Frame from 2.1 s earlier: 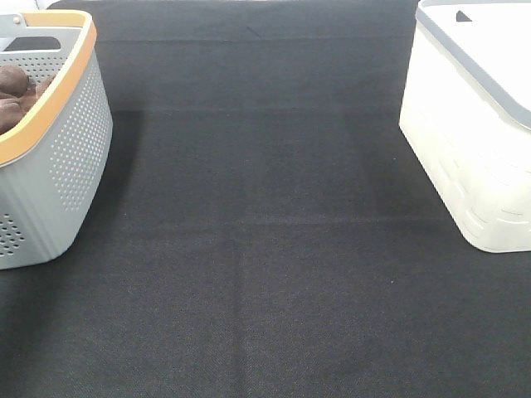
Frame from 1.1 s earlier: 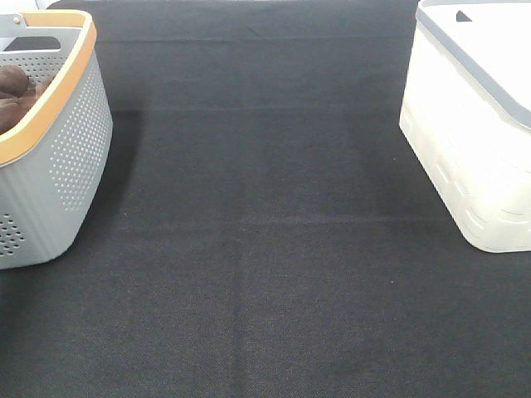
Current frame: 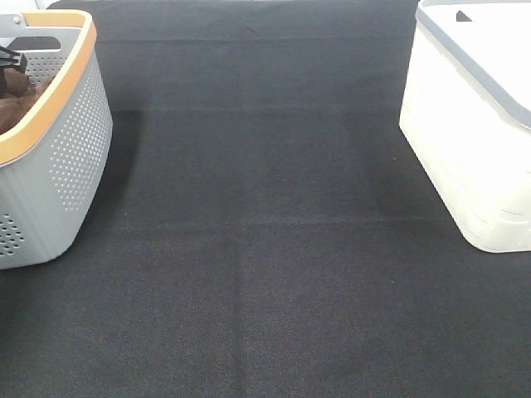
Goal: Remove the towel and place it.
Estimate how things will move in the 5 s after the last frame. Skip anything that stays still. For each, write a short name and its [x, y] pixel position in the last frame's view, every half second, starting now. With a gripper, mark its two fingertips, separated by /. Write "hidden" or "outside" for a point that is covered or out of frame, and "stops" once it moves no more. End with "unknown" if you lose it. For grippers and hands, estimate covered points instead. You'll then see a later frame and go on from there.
brown towel: [13, 99] [13, 99] [12, 96] [15, 80] [20, 63] [28, 44] [80, 20] [207, 40] [281, 51] [255, 52] [272, 60]
left gripper: [0, 98]/[4, 95] [0, 90]/[2, 90] [0, 75]/[2, 75] outside outside outside outside outside outside outside outside
right gripper: outside outside outside outside outside outside [477, 169]/[478, 152] [377, 114]/[376, 101] [269, 110]/[266, 100] [204, 115]/[198, 95] [197, 134]/[184, 86]

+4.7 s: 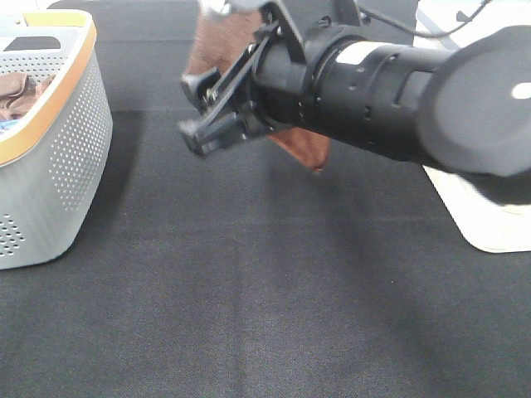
brown towel: [265, 54] [278, 66] [287, 68] [288, 70] [293, 72] [297, 73] [296, 73] [295, 73] [295, 75] [295, 79] [303, 75]
right gripper: [197, 124]/[187, 83] [196, 142]/[181, 88] [204, 140]/[194, 83] [198, 111]/[196, 52] [191, 89]/[189, 27] [186, 97]/[181, 35] [179, 116]/[171, 58] [172, 135]/[161, 82] [155, 134]/[142, 84] [136, 120]/[125, 70] [181, 104]/[170, 50]

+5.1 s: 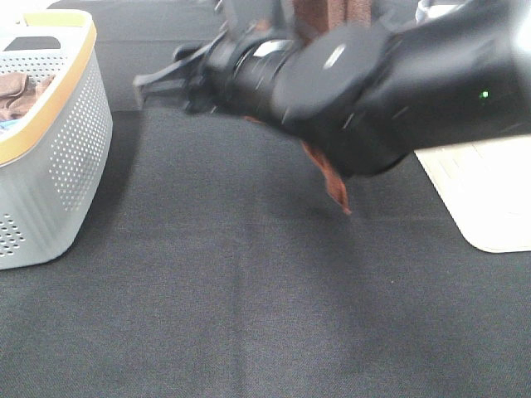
brown towel: [305, 73] [298, 67] [294, 68] [292, 71] [290, 74] [291, 83] [249, 105] [207, 127] [205, 124] [239, 100] [273, 76]
right gripper: [192, 108]/[181, 54] [213, 105]/[204, 47] [230, 112]/[220, 56] [259, 123]/[249, 71] [270, 117]/[262, 82] [263, 108]/[260, 100] [217, 121]/[214, 113] [171, 133]/[168, 125] outside outside outside

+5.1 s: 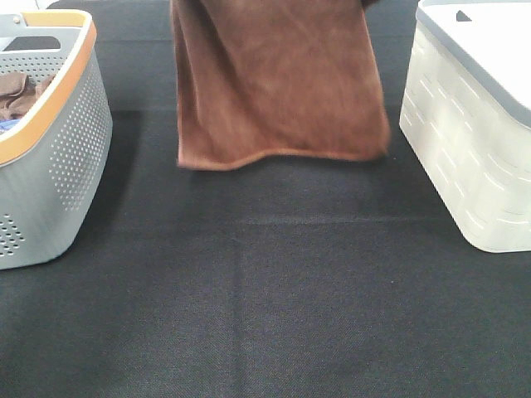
brown towel: [278, 73] [270, 79] [264, 90] [264, 133] [258, 178] [256, 218] [254, 242] [251, 262] stops
left gripper: outside outside [158, 42]/[164, 41] [145, 105]/[152, 104] [132, 164]/[140, 163] [120, 230]/[129, 228] [109, 258]/[117, 257] [118, 272]/[127, 269] outside outside outside
right gripper: outside outside [335, 54]/[341, 54] [346, 125]/[351, 125] [347, 199]/[353, 200] [363, 261]/[369, 263] [375, 286]/[405, 283] [382, 274]/[438, 264] [428, 214]/[443, 202] [452, 182]/[446, 169] outside

